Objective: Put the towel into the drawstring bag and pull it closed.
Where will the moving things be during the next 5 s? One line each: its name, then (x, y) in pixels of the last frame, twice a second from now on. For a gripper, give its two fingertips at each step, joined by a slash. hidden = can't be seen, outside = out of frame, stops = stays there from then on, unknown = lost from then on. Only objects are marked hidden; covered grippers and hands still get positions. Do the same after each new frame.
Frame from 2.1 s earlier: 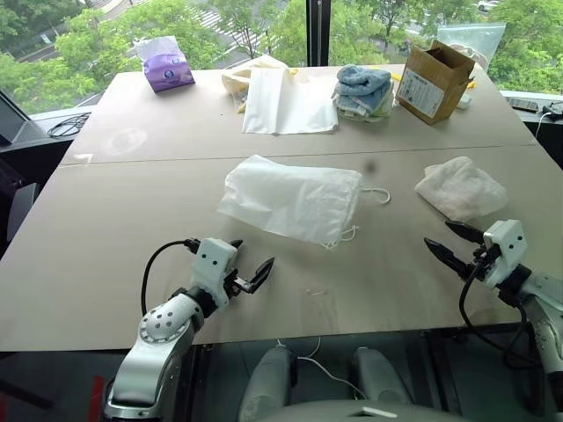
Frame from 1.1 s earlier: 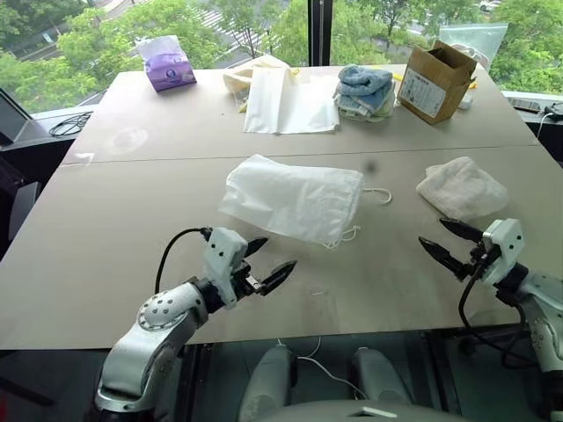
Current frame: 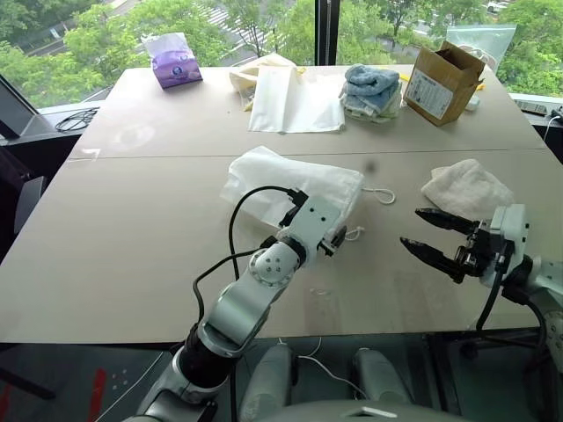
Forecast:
white drawstring bag: (292, 193) (277, 171) (274, 166) (270, 162) (264, 160) (258, 156) (257, 158) (253, 158) (260, 155) (277, 156) (277, 148)
beige towel: (467, 191) (467, 191) (467, 191) (467, 191) (467, 191) (463, 189) (475, 192) (466, 193) (433, 199) (341, 204) (329, 201)
left gripper: (324, 202)/(347, 226) (296, 211)/(302, 215) (293, 198)/(296, 201) (285, 187)/(288, 190) (273, 183)/(276, 185) (263, 176)/(267, 178) (263, 178)/(267, 179) (259, 177)/(263, 178) (265, 167)/(269, 170) (282, 166)/(287, 170) (289, 165)/(293, 169)
right gripper: (399, 237)/(415, 210) (391, 243)/(406, 215) (389, 243)/(404, 217) (397, 233)/(416, 210) (418, 212)/(444, 195) (443, 196)/(472, 182) (466, 198)/(471, 194) (461, 200)/(464, 197) (434, 205)/(437, 202) (347, 214)/(350, 211) (334, 208)/(338, 206)

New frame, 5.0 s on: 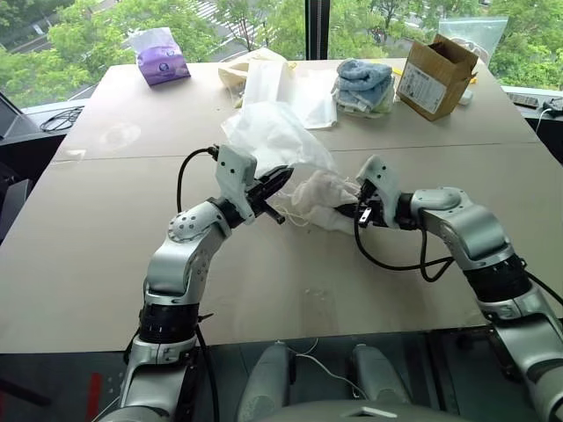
white drawstring bag: (277, 148) (254, 138) (241, 145) (248, 141) (260, 135) (262, 139) (284, 155) (293, 160) (305, 163) (311, 162) (314, 161)
beige towel: (329, 201) (320, 186) (311, 181) (311, 170) (314, 169) (305, 165) (300, 164) (307, 170) (320, 173) (327, 173) (329, 171)
left gripper: (289, 165)/(293, 169) (297, 175)/(301, 179) (300, 177)/(305, 181) (304, 181)/(309, 185) (307, 186)/(312, 191) (310, 185)/(314, 190) (311, 180)/(315, 185) (316, 173)/(320, 178) (316, 159)/(320, 164) (318, 153)/(322, 157) (317, 147)/(321, 151)
right gripper: (334, 208)/(338, 206) (322, 192)/(326, 190) (314, 188)/(317, 186) (315, 177)/(319, 175) (318, 180)/(322, 176) (312, 183)/(330, 172) (310, 187)/(329, 173) (314, 180)/(337, 169) (339, 194)/(367, 177) (368, 211)/(395, 191) (368, 187)/(384, 183)

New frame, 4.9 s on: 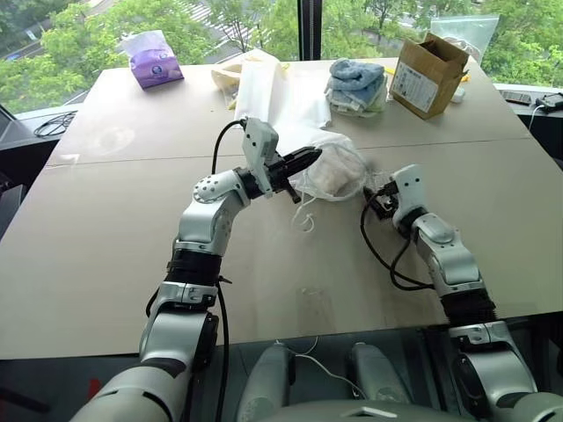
white drawstring bag: (315, 161) (312, 160) (308, 165) (306, 166) (308, 161) (313, 149) (351, 138) (343, 140) (338, 137) (332, 134) (322, 141)
beige towel: (330, 171) (327, 171) (324, 178) (322, 179) (321, 179) hidden hidden hidden hidden hidden hidden
left gripper: (318, 147)/(322, 150) (316, 147)/(319, 151) (289, 183)/(306, 203) (291, 202)/(310, 225) (286, 198)/(299, 215) (262, 176)/(266, 179) (206, 138)/(210, 141) (194, 148)/(198, 149) (175, 133)/(180, 134) (152, 118)/(157, 119) (161, 151)/(165, 151)
right gripper: (364, 186)/(383, 182) (384, 188)/(388, 186) (396, 152)/(400, 149) (394, 146)/(399, 144) (412, 146)/(416, 143) (451, 142)/(456, 142) (504, 143)/(508, 143) (497, 153)/(501, 153) (499, 143)/(504, 143) (499, 133)/(503, 133) (484, 159)/(488, 159)

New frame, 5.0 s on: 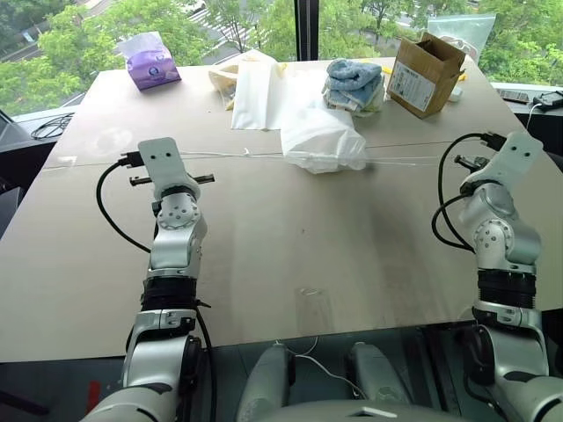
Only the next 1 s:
left gripper: (161, 151)/(165, 151) (159, 158)/(164, 158) (157, 164)/(162, 164)
right gripper: (484, 159)/(488, 159) (481, 171)/(485, 172) (476, 182)/(480, 183)

